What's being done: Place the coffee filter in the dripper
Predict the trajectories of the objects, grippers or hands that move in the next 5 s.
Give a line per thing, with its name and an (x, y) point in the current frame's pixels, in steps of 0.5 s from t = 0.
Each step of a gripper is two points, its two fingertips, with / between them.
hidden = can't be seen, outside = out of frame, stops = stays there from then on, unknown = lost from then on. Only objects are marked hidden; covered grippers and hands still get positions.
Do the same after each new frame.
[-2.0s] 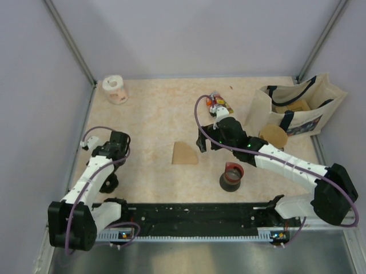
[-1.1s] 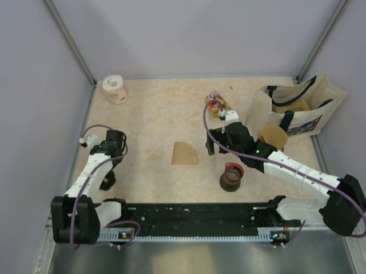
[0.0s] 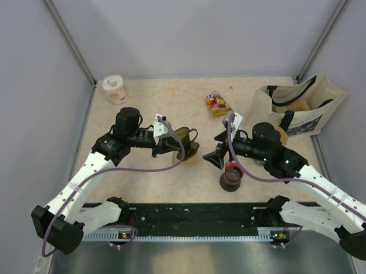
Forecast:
olive-green coffee dripper: (185, 143) (190, 151) (191, 155) (206, 153) (228, 148) (232, 153) (232, 155) (235, 158) (235, 158) (232, 158) (229, 155)
robot's left gripper: (181, 146)/(181, 148) (186, 157)/(186, 159) (188, 161)/(187, 163) (194, 144)/(190, 168) (176, 123)/(191, 135) (171, 126)/(188, 133) (173, 128)/(189, 134) (174, 128)/(190, 135) (174, 128)/(191, 135) (176, 129)/(192, 136) (177, 130)/(193, 137)
robot's right gripper: (203, 156)/(214, 139) (199, 156)/(204, 140) (201, 153)/(202, 150) (207, 147)/(208, 146) (237, 151)/(238, 150) (243, 157)/(244, 156) (241, 160)/(242, 160) (244, 162)/(245, 161) (245, 162)/(246, 161) (243, 164)/(244, 163) (236, 156)/(237, 155)

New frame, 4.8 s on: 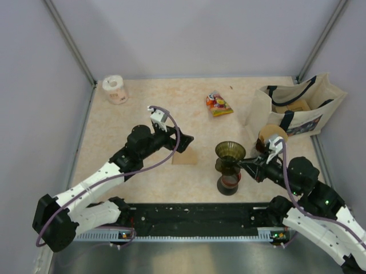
olive-green coffee dripper: (230, 156) (228, 153) (229, 160) (226, 157) (226, 166) (227, 165) (228, 164) (228, 164) (230, 165) (233, 168) (234, 169)
robot's right gripper: (240, 161)/(241, 160) (239, 159)/(240, 157) (241, 165)/(242, 164) (237, 163)/(238, 162) (238, 170)/(239, 168) (239, 169)/(240, 167) (239, 169)/(241, 166) (240, 170)/(242, 165) (240, 171)/(244, 164) (237, 179)/(248, 156) (237, 171)/(251, 149)

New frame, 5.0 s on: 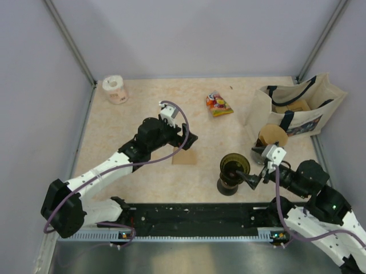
brown paper coffee filter: (184, 154) (184, 154) (184, 154) (184, 154) (184, 154) (184, 154) (185, 152) (185, 150) (186, 143) (184, 140) (182, 155)
robot's left gripper: (181, 129)/(197, 136) (170, 129)/(188, 134) (155, 143)/(173, 142) (159, 157)/(175, 156) (169, 159)/(184, 157) (173, 162)/(187, 159) (175, 161)/(189, 158) (175, 161)/(189, 158) (175, 161)/(189, 158) (148, 146)/(163, 141) (147, 149)/(164, 146)
robot's right gripper: (237, 169)/(251, 148) (224, 144)/(242, 130) (194, 123)/(212, 115) (182, 140)/(196, 134) (183, 146)/(195, 142) (181, 150)/(192, 147) (182, 154)/(190, 152) (184, 151)/(188, 150) (187, 151)/(187, 151) (187, 145)/(187, 145) (188, 159)/(188, 159)

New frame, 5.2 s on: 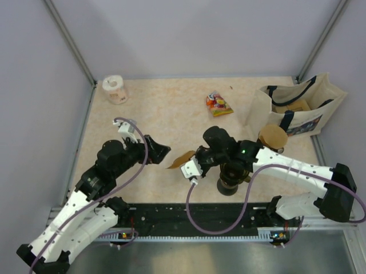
brown paper coffee filter: (182, 160) (182, 158) (182, 158) (182, 159) (181, 159) (181, 157) (177, 154) (169, 139) (170, 130) (172, 127) (181, 134)
robot's left gripper: (154, 147)/(170, 147) (168, 152)/(182, 158) (170, 154)/(182, 159) (176, 155)/(183, 158) (177, 150)/(177, 150) (176, 148)/(176, 148) (173, 143)/(173, 143) (156, 130)/(156, 130) (158, 121)/(158, 121) (160, 121)/(160, 121) (154, 125)/(172, 125)
robot's right gripper: (185, 164)/(185, 164) (184, 162)/(184, 162) (185, 163)/(185, 163) (185, 165)/(185, 165) (185, 170)/(185, 170) (187, 170)/(187, 170) (196, 177)/(185, 155) (190, 123)/(209, 110) (177, 130)/(195, 129) (181, 130)/(183, 130) (186, 131)/(186, 131)

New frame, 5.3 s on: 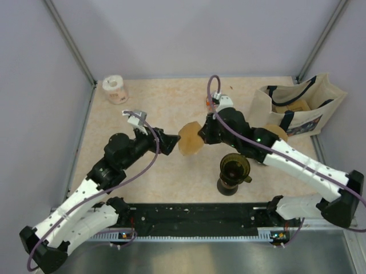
brown paper coffee filter: (190, 138) (230, 154) (234, 165) stops
robot's left gripper: (163, 130)/(179, 135) (165, 131)/(180, 136) (166, 133)/(183, 138) (167, 134)/(183, 138) (166, 134)/(182, 138) (166, 134)/(182, 139) (163, 136)/(180, 140) (160, 135)/(177, 138) stops
robot's right gripper: (199, 132)/(199, 132) (237, 145)/(237, 145) (244, 160)/(245, 160) (243, 162)/(244, 161) (247, 153)/(255, 152) (233, 158)/(236, 158) (231, 169)/(233, 168) (228, 169)/(230, 168) (228, 170)/(231, 169) (229, 166)/(235, 163) (231, 162)/(237, 159)

